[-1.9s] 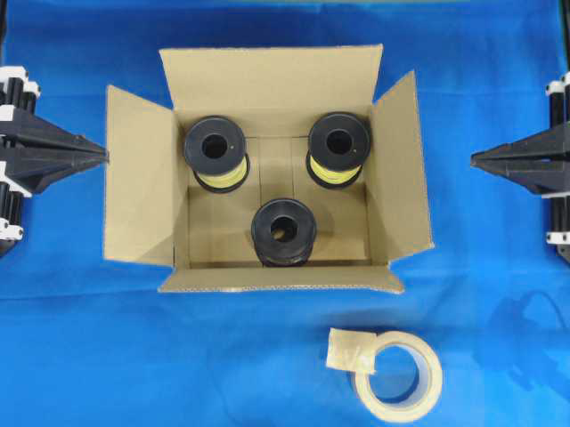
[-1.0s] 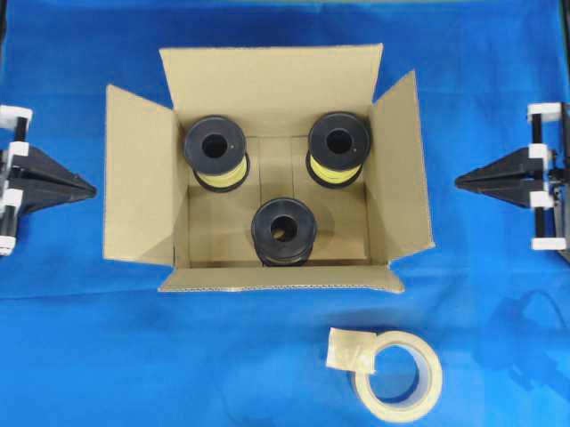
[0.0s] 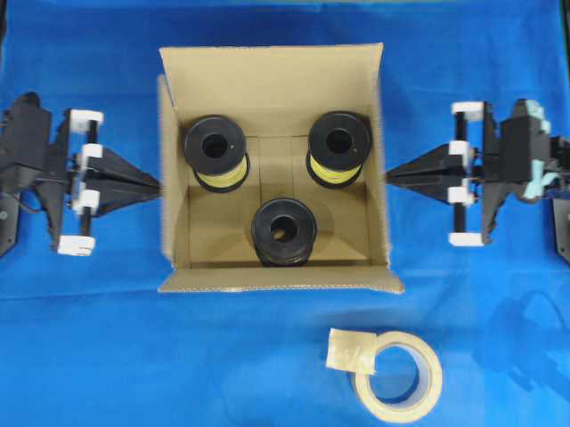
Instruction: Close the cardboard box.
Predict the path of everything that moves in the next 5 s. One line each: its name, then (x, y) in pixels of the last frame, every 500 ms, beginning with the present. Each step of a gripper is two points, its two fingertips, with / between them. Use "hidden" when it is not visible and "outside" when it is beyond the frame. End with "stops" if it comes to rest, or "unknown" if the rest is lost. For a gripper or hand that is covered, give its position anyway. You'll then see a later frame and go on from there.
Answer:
cardboard box: (276, 169) (277, 169) (277, 169) (277, 168) (277, 160) (277, 157) stops
robot's left gripper: (160, 190)/(160, 193) (231, 178)/(231, 181) (249, 182)/(249, 185) (287, 141)/(288, 144) (312, 107)/(313, 110) stops
robot's right gripper: (390, 181)/(390, 174) (332, 182)/(332, 175) (321, 187)/(322, 181) (321, 188)/(322, 181) (321, 190)/(321, 184) (321, 192)/(321, 186) (334, 192)/(334, 184) (404, 280)/(401, 271) (387, 327)/(384, 319) (380, 291)/(378, 283) (367, 216)/(366, 208)

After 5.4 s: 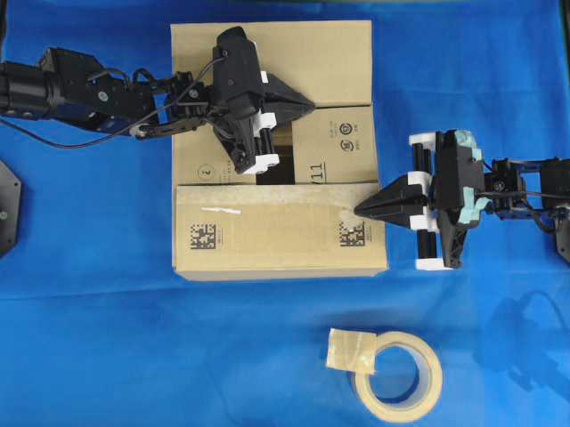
cardboard box: (276, 152) (276, 152) (276, 152) (276, 152) (276, 152) (277, 168) (277, 186) (278, 191) stops
robot's left gripper: (312, 104)/(312, 107) (315, 89)/(315, 92) (313, 13)/(314, 17) outside (256, 8)/(257, 11) (262, 37)/(263, 40) (251, 89)/(252, 93) (248, 143)/(248, 146) (238, 167)/(239, 171) stops
robot's right gripper: (362, 216)/(363, 209) (362, 215)/(362, 209) (362, 215)/(362, 209) (361, 215)/(361, 208) (361, 214)/(361, 208) (360, 214)/(360, 207) (360, 213)/(360, 207) (360, 212)/(360, 206) (359, 203)/(359, 196) (358, 186)/(359, 179) (358, 182)/(359, 176)

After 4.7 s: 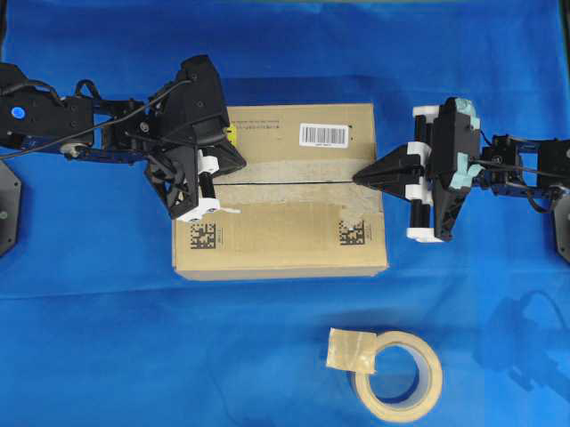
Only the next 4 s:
robot's left gripper: (239, 167)/(240, 171) (242, 173)/(242, 176) (209, 182)/(209, 185) (203, 184)/(203, 188) (203, 185)/(203, 189) (203, 185)/(203, 189) (202, 186)/(203, 189) (205, 187)/(205, 190) (207, 187)/(207, 190)

